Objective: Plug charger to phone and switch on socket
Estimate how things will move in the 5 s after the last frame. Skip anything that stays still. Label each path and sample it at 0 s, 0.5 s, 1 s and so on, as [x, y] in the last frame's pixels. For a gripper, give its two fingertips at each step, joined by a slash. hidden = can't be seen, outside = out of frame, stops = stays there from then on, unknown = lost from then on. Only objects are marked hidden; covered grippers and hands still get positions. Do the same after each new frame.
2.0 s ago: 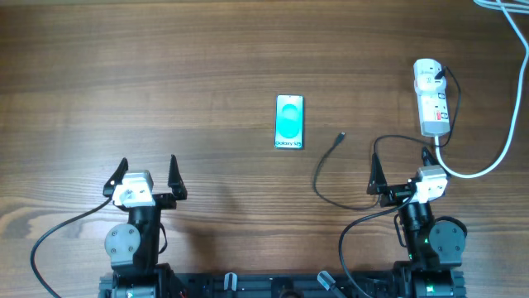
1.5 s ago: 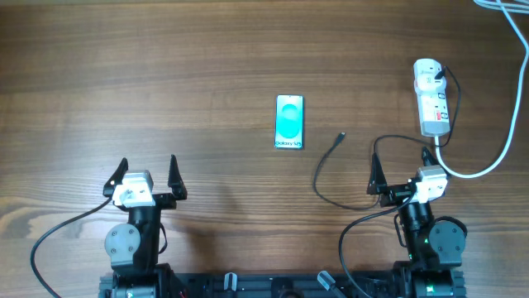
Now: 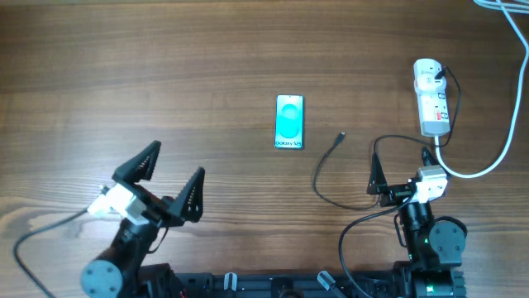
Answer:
robot's left gripper: [158, 141]/[200, 167] [169, 87]/[203, 90] [234, 114]/[271, 112] [246, 90]/[291, 91] [255, 113]/[299, 110] [265, 117]/[305, 118] [268, 106]/[307, 108] [269, 112]/[307, 114] [269, 120]/[305, 122] stops

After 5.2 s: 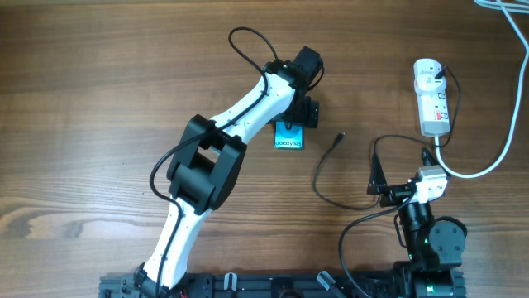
phone with turquoise screen: [289, 122] [289, 122] [289, 122] [292, 122] [288, 119] [271, 113] [271, 113] [271, 113] [267, 112] stops
robot's left gripper: [273, 119]/[309, 123] [271, 118]/[307, 122] [270, 116]/[305, 121] [273, 118]/[308, 124] [277, 118]/[312, 126] [251, 114]/[287, 119] [263, 121]/[299, 127] [260, 121]/[296, 126] [246, 117]/[282, 118] [246, 113]/[282, 112] [246, 111]/[282, 107]

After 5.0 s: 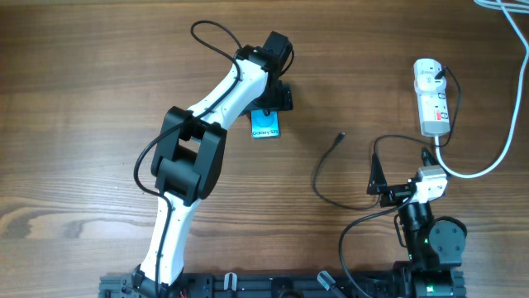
phone with turquoise screen: [264, 111] [264, 111] [264, 111] [264, 111] [263, 111] [265, 110] [278, 103] [280, 92] [266, 77] [253, 62] [249, 58]
robot's left gripper: [246, 111]/[282, 107] [247, 111]/[283, 108] [246, 114]/[282, 111] [246, 114]/[281, 111] [249, 114]/[278, 111] [251, 113]/[276, 111] [260, 105]/[285, 101] [279, 96]/[297, 80] [273, 81]/[280, 53] [257, 72]/[259, 40] [247, 69]/[248, 36]

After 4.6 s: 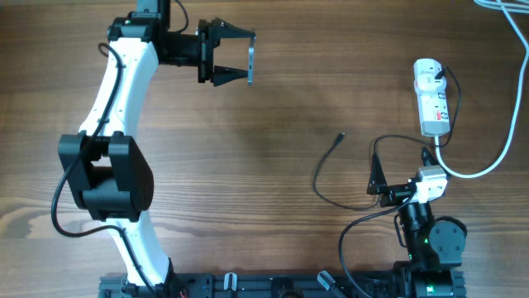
robot's right gripper: [375, 154]/[421, 149] [375, 154]/[421, 149] [375, 154]/[421, 149] [375, 154]/[421, 149] [375, 154]/[421, 149] [364, 160]/[385, 152] [374, 166]/[408, 140] [348, 124]/[376, 123] [335, 134]/[381, 136] [246, 102]/[295, 87] [230, 67]/[282, 59]

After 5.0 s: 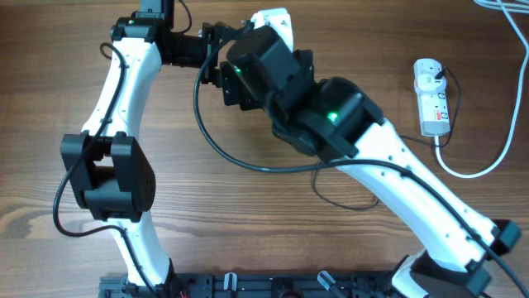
robot's right gripper: [230, 67]/[282, 59] [249, 55]/[281, 55] [246, 61]/[271, 60] [247, 62]/[265, 62] [249, 62]/[261, 62] [250, 62]/[259, 62] [250, 62]/[258, 62] [252, 60]/[257, 60] [254, 60]/[256, 60] [262, 52]/[264, 53] [275, 50]/[276, 52]

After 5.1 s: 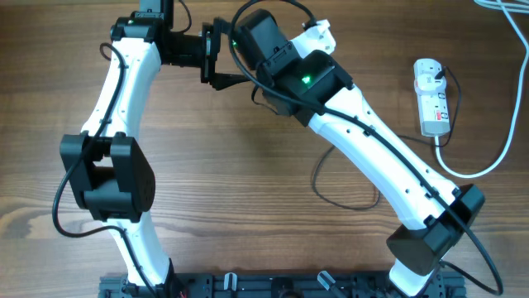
phone with turquoise screen: hidden hidden hidden hidden hidden [253, 55] hidden hidden [238, 55] [228, 67] [223, 69]
robot's left gripper: [252, 76]/[256, 37] [253, 73]/[255, 40] [253, 69]/[255, 44] [254, 62]/[254, 52] [254, 61]/[254, 53] [254, 64]/[254, 50] [255, 58]/[255, 58] [247, 53]/[247, 53] [236, 54]/[236, 54] [224, 70]/[225, 70] [221, 71]/[221, 71]
robot's right gripper: [273, 52]/[274, 54] [273, 54]/[273, 56] [264, 57]/[264, 59] [263, 58]/[263, 60] [262, 58]/[262, 60] [260, 60]/[260, 62] [261, 49]/[262, 72] [306, 56]/[312, 105] [375, 57]/[412, 91] [332, 127]/[369, 145] [328, 140]/[354, 153]

